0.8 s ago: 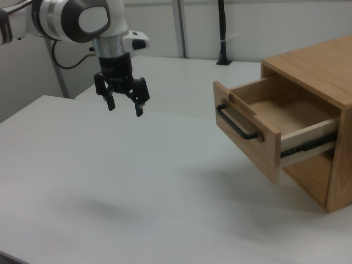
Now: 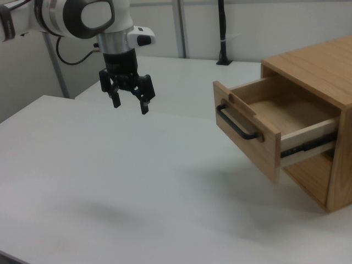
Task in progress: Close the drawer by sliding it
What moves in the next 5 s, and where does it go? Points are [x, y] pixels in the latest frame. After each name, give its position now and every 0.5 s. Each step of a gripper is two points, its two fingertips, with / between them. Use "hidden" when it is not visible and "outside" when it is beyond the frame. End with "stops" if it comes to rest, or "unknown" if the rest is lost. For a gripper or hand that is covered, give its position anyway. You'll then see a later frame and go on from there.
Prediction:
wooden drawer with black handle: [271, 122] [271, 122] [271, 122] [271, 122] [277, 120] [291, 115] [305, 109] [314, 106] stops
gripper: [146, 113]/[120, 107] [145, 116]/[121, 110] [145, 126]/[136, 122] [181, 137]/[177, 132] [216, 132]/[215, 131] [251, 121]/[250, 120] [272, 113]/[270, 111] [284, 109]/[282, 107] [285, 109]/[282, 106] [242, 107]/[234, 103] [171, 109]/[149, 101]

